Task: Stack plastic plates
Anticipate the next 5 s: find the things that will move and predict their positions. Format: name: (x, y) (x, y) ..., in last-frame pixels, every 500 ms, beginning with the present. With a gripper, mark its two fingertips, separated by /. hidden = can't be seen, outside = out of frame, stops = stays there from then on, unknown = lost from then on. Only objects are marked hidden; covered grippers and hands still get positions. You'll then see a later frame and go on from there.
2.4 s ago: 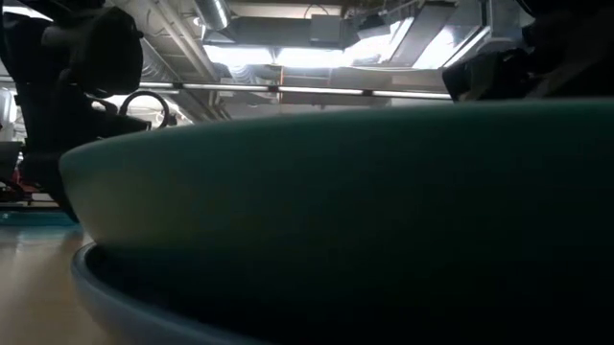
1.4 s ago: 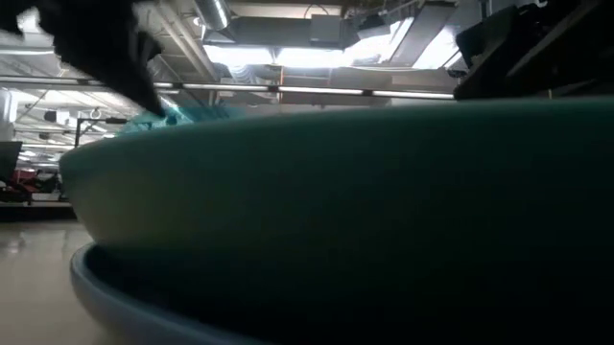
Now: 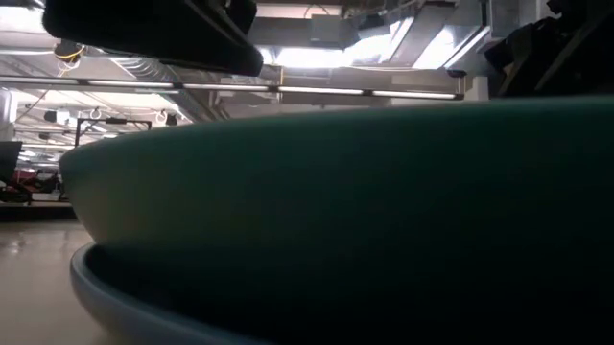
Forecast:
translucent light green plate: hidden hidden hidden hidden hidden hidden hidden hidden hidden (300, 68) (327, 71)
robot's left gripper: (256, 64)/(235, 59) (229, 63)/(226, 63) (178, 142)/(183, 148) (155, 186)/(162, 192) (150, 202)/(157, 208) (147, 215)/(154, 219) (160, 218)/(160, 218) (200, 193)/(200, 193) (258, 91)/(258, 90) outside outside
robot's right gripper: (535, 71)/(499, 86) (499, 82)/(474, 92) (468, 116)/(453, 117) (465, 116)/(451, 116) (465, 117)/(451, 117) stops

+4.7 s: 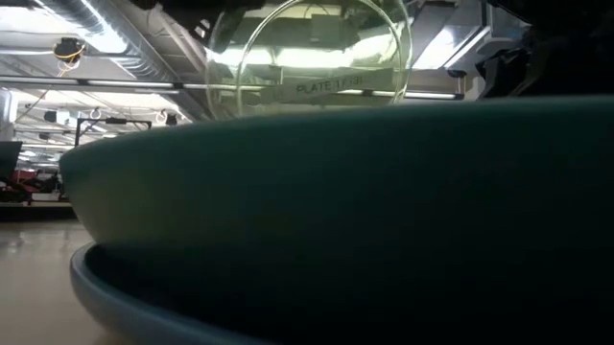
translucent light green plate: (310, 61) (338, 77) hidden hidden hidden hidden hidden hidden hidden hidden hidden
translucent orange plate: hidden hidden hidden hidden hidden hidden hidden hidden hidden (386, 117) (445, 38)
robot's left gripper: outside (260, 24)/(260, 23) (259, 40)/(229, 21) (228, 41)/(200, 29) (197, 47)/(166, 35) (174, 55)/(146, 43) (174, 56)/(146, 44) (174, 56)/(146, 45) (184, 61)/(159, 51) (197, 68)/(175, 59) (196, 67)/(174, 58)
robot's right gripper: (468, 120)/(453, 119) (468, 122)/(452, 119) (476, 130)/(459, 124) (468, 154)/(464, 146) (450, 198)/(452, 190) (443, 202)/(446, 195) (440, 216)/(442, 211) (439, 212)/(440, 212) (422, 187)/(422, 187) (418, 88)/(418, 88) outside

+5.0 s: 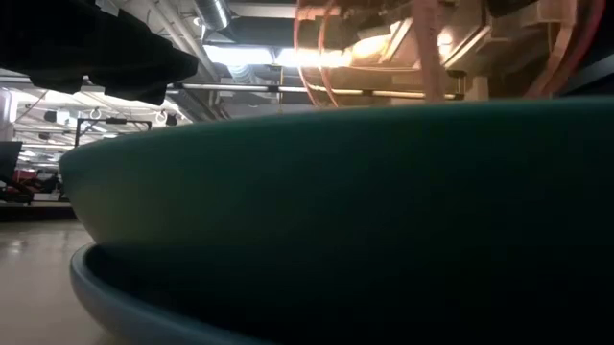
translucent orange plate: (445, 38) (422, 94) hidden hidden hidden hidden hidden hidden hidden hidden hidden
translucent orange plate: hidden hidden hidden hidden hidden hidden hidden hidden hidden (326, 107) (352, 93)
robot's left gripper: (196, 67)/(174, 58) (199, 68)/(178, 59) (274, 107)/(272, 104) (285, 158)/(289, 169) (266, 193)/(265, 203) (285, 210)/(282, 218) (286, 219)/(284, 223) (285, 209)/(285, 209) (308, 127)/(308, 127) (297, 89)/(297, 89) (284, 89)/(284, 90)
robot's right gripper: outside (496, 69)/(492, 70) outside/(461, 29) (480, 46)/(434, 67) (418, 76)/(404, 86) (377, 100)/(375, 105) (364, 105)/(366, 107) (365, 110)/(365, 104) (354, 81)/(351, 68) (381, 82)/(371, 78) (368, 69)/(368, 69)

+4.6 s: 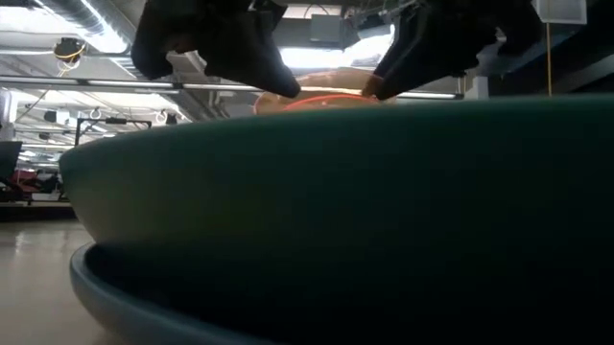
translucent orange plate: (326, 107) (358, 89) (391, 71) (386, 79) (378, 139) hidden hidden hidden hidden hidden hidden
dark green deep plate: (374, 217) (374, 217) (374, 217) (374, 217) (391, 224) (393, 226) stops
grey-blue plate: (345, 309) (345, 309) (345, 309) (345, 309) (351, 297) stops
robot's left gripper: (295, 90)/(294, 90) (281, 85)/(280, 86) (204, 63)/(186, 65) (194, 60)/(176, 62) (194, 61)/(176, 62) (199, 75)/(182, 76) (208, 38)/(199, 36) (197, 77)/(192, 75) (184, 82)/(181, 79) (165, 71)/(160, 68) (151, 69)/(151, 69)
robot's right gripper: (376, 77)/(368, 74) (366, 66)/(365, 66) outside outside (406, 32)/(399, 42) outside/(392, 46) (413, 30)/(391, 45) (400, 97)/(393, 105) (455, 95)/(450, 101) (471, 70)/(470, 71) (502, 41)/(502, 41)

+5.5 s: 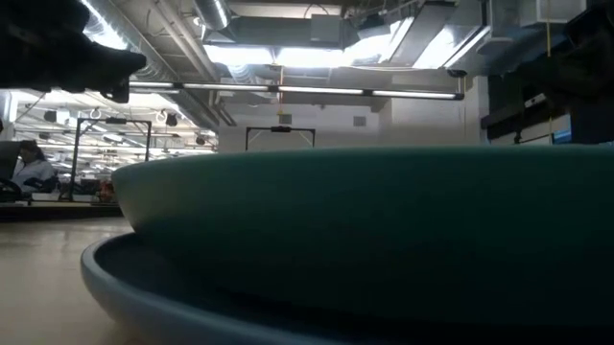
robot's left gripper: (143, 60)/(143, 60) (155, 75)/(155, 75) stops

